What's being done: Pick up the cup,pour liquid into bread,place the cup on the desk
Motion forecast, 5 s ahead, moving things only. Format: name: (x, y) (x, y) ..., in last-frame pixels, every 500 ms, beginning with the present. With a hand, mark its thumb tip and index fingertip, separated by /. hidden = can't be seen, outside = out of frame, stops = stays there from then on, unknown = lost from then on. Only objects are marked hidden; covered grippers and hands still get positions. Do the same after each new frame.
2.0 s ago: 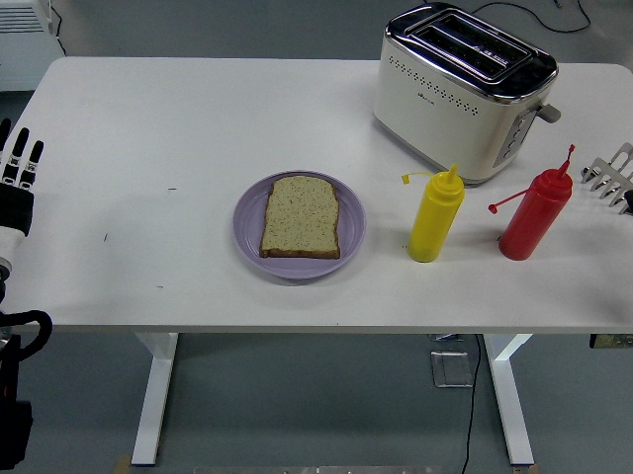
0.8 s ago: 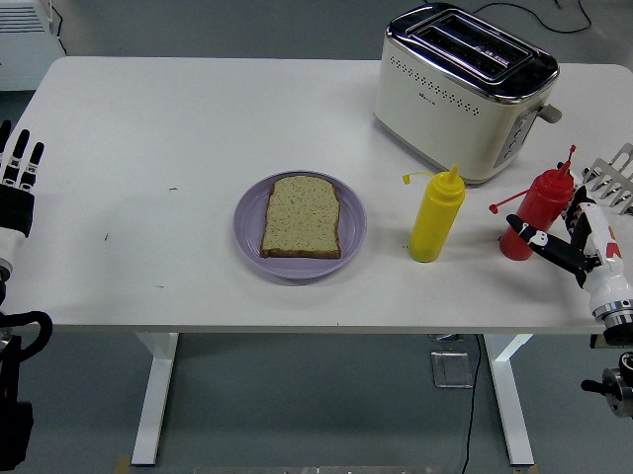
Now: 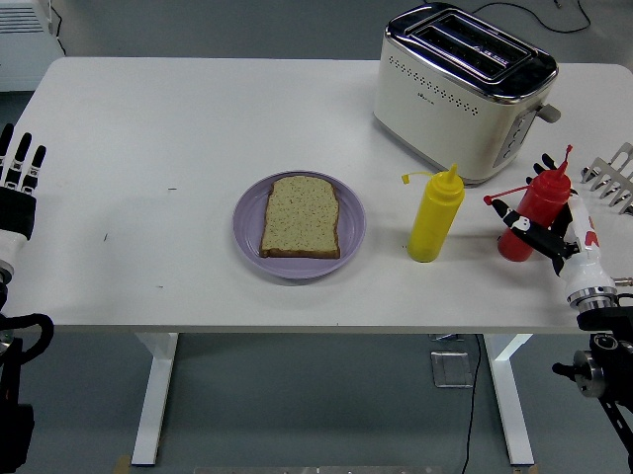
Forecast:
red squeeze bottle: (534, 214) (534, 213) (541, 206) (545, 201) (577, 165) (595, 103) (554, 39) (445, 39) (411, 56) (403, 46) (415, 39)
left robot hand: (27, 200)/(43, 147) (24, 199)/(40, 146) (23, 199)/(39, 146) (23, 200)/(39, 147) (21, 199)/(37, 146) (21, 200)/(37, 146) (20, 201)/(35, 148) (17, 201)/(32, 148) stops
right robot hand: (493, 201)/(544, 155) (494, 191)/(529, 155) (512, 183)/(527, 163) (530, 174)/(532, 164) (561, 140)/(563, 125) (571, 83)/(573, 61) (516, 40)/(513, 11) (421, 66)/(419, 5) (386, 88)/(369, 33) (376, 81)/(354, 27) (387, 70)/(367, 17)

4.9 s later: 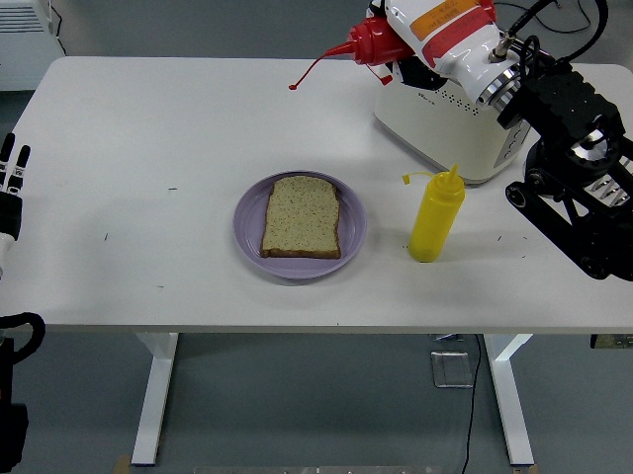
red squeeze bottle: (417, 32) (407, 67) (404, 64) (447, 24) (503, 14) (564, 46) (599, 73) (616, 111) (596, 150) (573, 177) (542, 192)
right robot hand: (389, 63)/(369, 10) (381, 96)/(361, 47) (378, 93)/(358, 43) (408, 36)/(406, 16) (461, 6)/(468, 0) (545, 19)/(540, 1) (592, 45)/(585, 20) (606, 82)/(602, 61) (581, 126)/(580, 108) (557, 157)/(553, 140) (524, 172)/(519, 158)

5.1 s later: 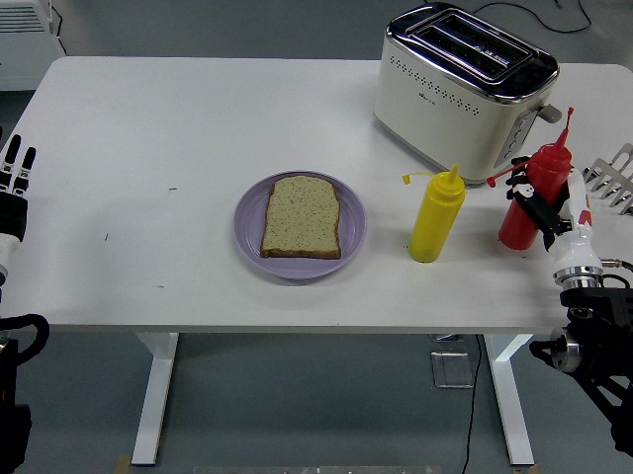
red squeeze bottle: (535, 195) (529, 198) (531, 200) (532, 204) (533, 213) stops
right robot hand: (516, 175)/(512, 161) (509, 178)/(505, 164) (514, 180)/(509, 166) (515, 185)/(508, 173) (512, 199)/(505, 188) (504, 209)/(510, 189) (503, 202)/(534, 170) (511, 199)/(555, 158) (522, 212)/(568, 166) (572, 219)/(620, 180) outside

